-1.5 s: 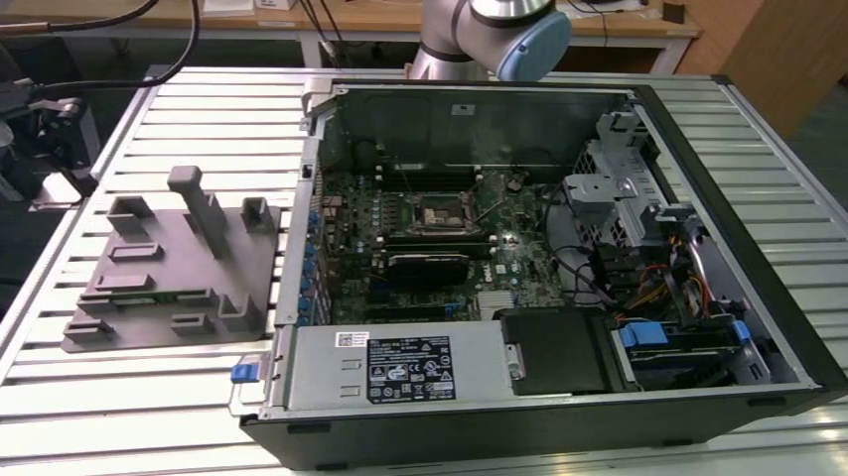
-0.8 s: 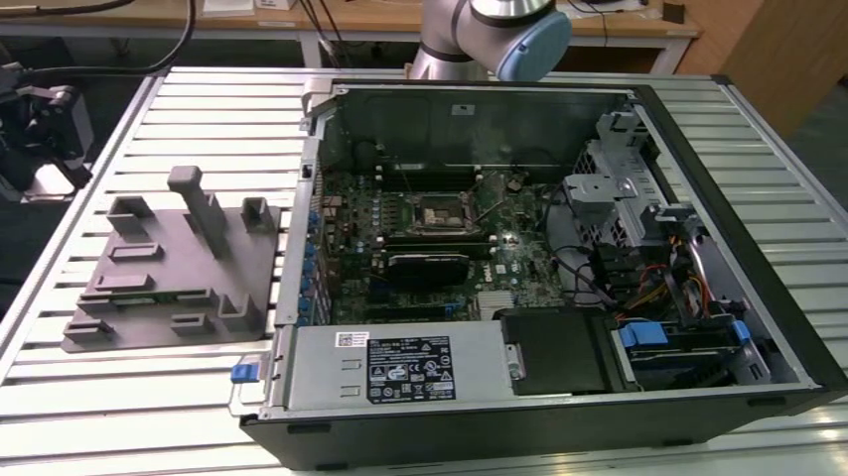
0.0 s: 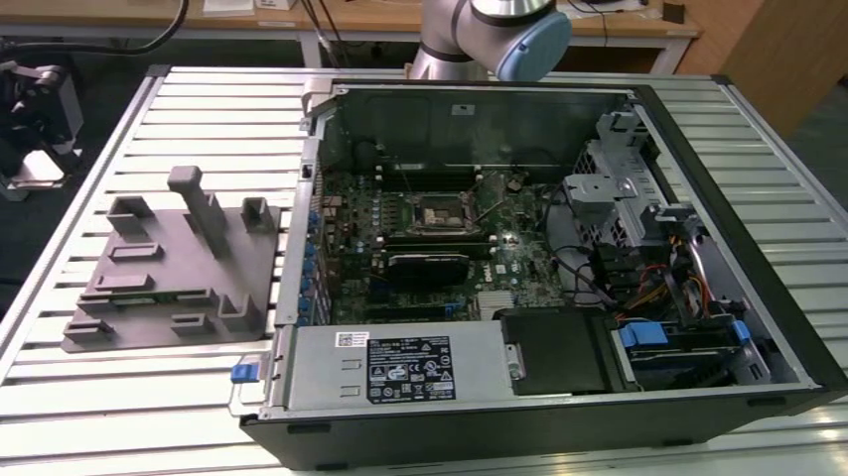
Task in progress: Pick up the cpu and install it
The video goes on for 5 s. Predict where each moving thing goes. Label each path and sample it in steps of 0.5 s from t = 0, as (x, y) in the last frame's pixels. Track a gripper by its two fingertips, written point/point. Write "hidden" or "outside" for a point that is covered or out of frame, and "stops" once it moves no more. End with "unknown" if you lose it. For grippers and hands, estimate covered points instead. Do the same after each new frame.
silver square CPU: (36, 168) (30, 159) (24, 151) (18, 142) (20, 139) (23, 138) (27, 137) (31, 136) (35, 135) stops
gripper: (84, 203)/(37, 206) (77, 193)/(29, 196) (71, 184)/(21, 187) (67, 179)/(17, 181) (65, 176)/(14, 178) (67, 174)/(17, 177) (73, 173)/(23, 176) (78, 172)/(28, 175) (84, 171)/(34, 174) stops

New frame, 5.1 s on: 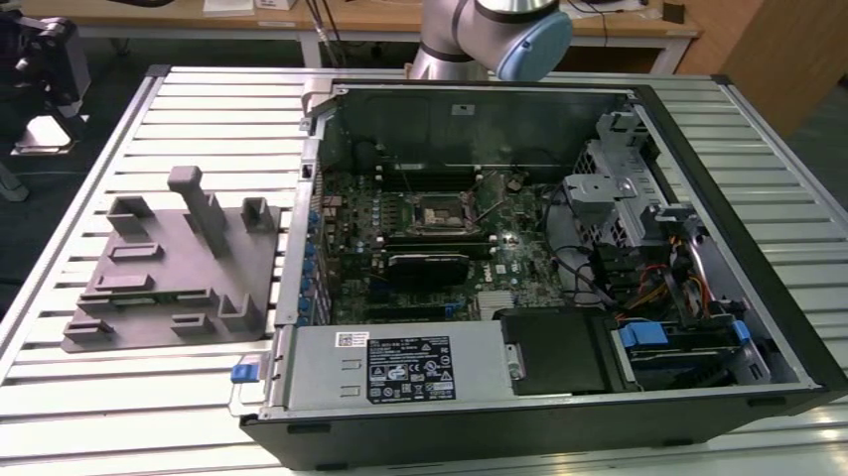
silver square CPU: (42, 135) (47, 135) (51, 134) (56, 134) (61, 134) (65, 133) (69, 132) (75, 132) (80, 132) (86, 132) (93, 132)
gripper: (90, 170)/(40, 173) (93, 170)/(43, 173) (97, 170)/(47, 172) (101, 169)/(52, 172) (105, 169)/(56, 171) (109, 168)/(59, 171) (112, 168)/(62, 171) (117, 168)/(68, 170) (122, 167)/(73, 170) (128, 167)/(79, 169) (134, 166)/(85, 169)

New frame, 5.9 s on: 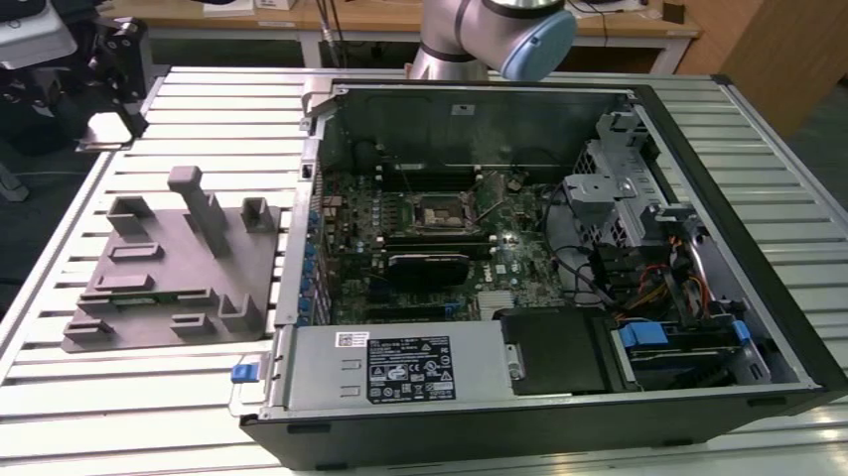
silver square CPU: (106, 131) (113, 131) (118, 130) (125, 130) (131, 129) (138, 128) (143, 128) (149, 127) (154, 127) (159, 127) (168, 126)
gripper: (145, 165)/(97, 168) (152, 164)/(104, 167) (158, 164)/(110, 166) (163, 163)/(115, 166) (169, 162)/(121, 165) (174, 162)/(126, 164) (179, 161)/(132, 164) (184, 160)/(137, 163) (190, 160)/(142, 162) (195, 159)/(147, 162) (203, 158)/(156, 161)

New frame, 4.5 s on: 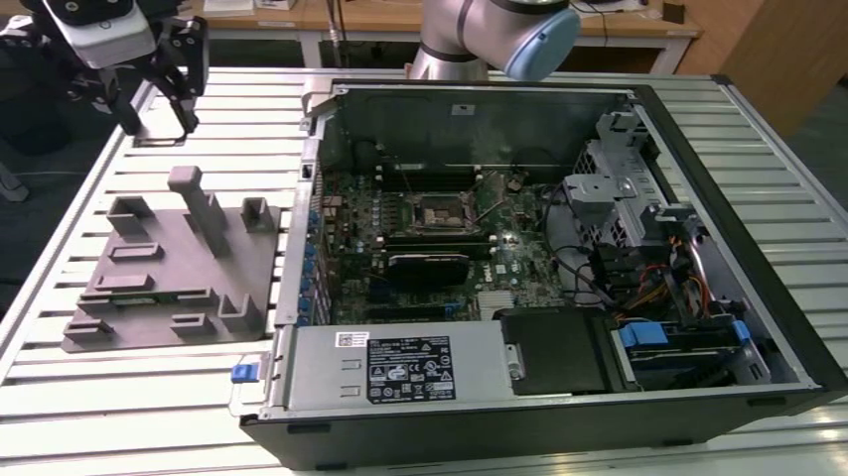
silver square CPU: (159, 127) (168, 126) (181, 126) (193, 126) (201, 126) (207, 126) (214, 126) (221, 125) (229, 125) (239, 124) (250, 124)
gripper: (195, 159)/(147, 162) (203, 158)/(156, 161) (216, 158)/(169, 160) (226, 157)/(179, 160) (234, 156)/(187, 159) (240, 156)/(193, 159) (246, 156)/(200, 159) (253, 155)/(206, 159) (260, 155)/(214, 158) (268, 154)/(223, 158) (280, 154)/(234, 157)

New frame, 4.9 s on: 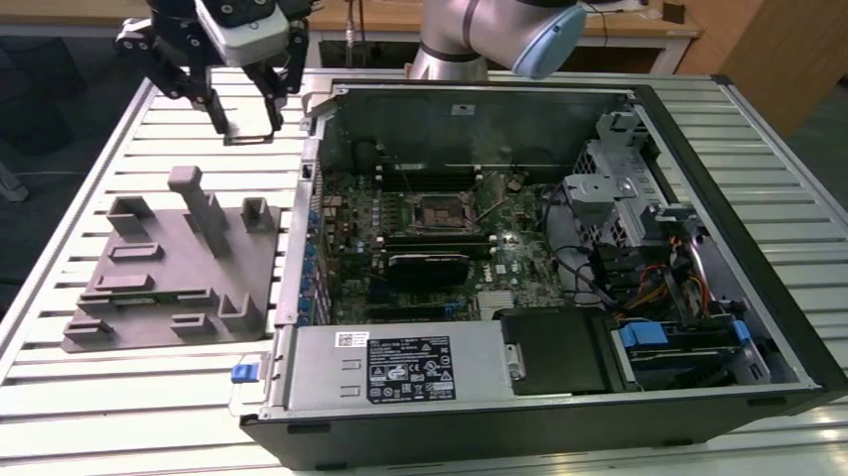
silver square CPU: (248, 124) (261, 124) (274, 124) (285, 123) (296, 123) (308, 122) (318, 122) (326, 122) (334, 122) (341, 121) (349, 121)
gripper: (277, 154)/(232, 158) (290, 153)/(245, 157) (303, 152)/(258, 156) (317, 151)/(272, 155) (327, 149)/(282, 153) (334, 149)/(290, 153) (342, 148)/(299, 152) (350, 148)/(307, 152) (357, 148)/(314, 152) (363, 147)/(319, 152) (367, 147)/(324, 151)

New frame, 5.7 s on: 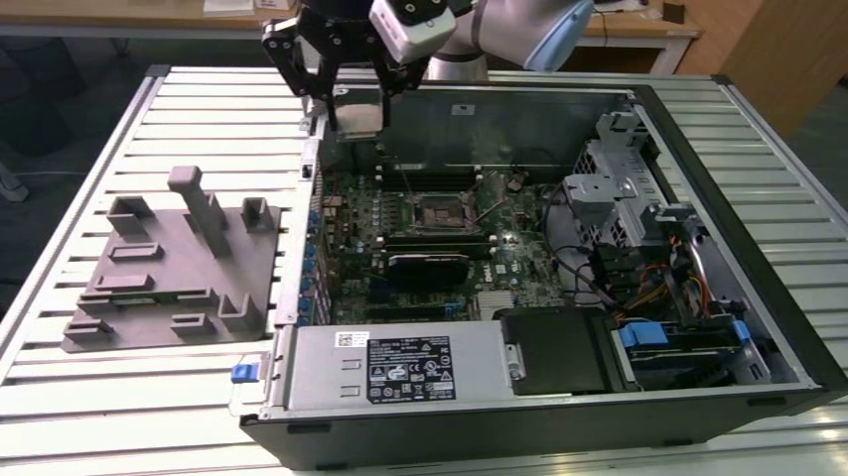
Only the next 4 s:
silver square CPU: (359, 120) (371, 120) (383, 120) (396, 119) (407, 119) (418, 119) (428, 120) (439, 120) (449, 120)
gripper: (381, 146)/(338, 151) (394, 143)/(352, 148) (400, 142)/(358, 146) (413, 142)/(371, 145) (429, 142)/(388, 145) (446, 142)/(405, 145) (461, 141)/(420, 145) stops

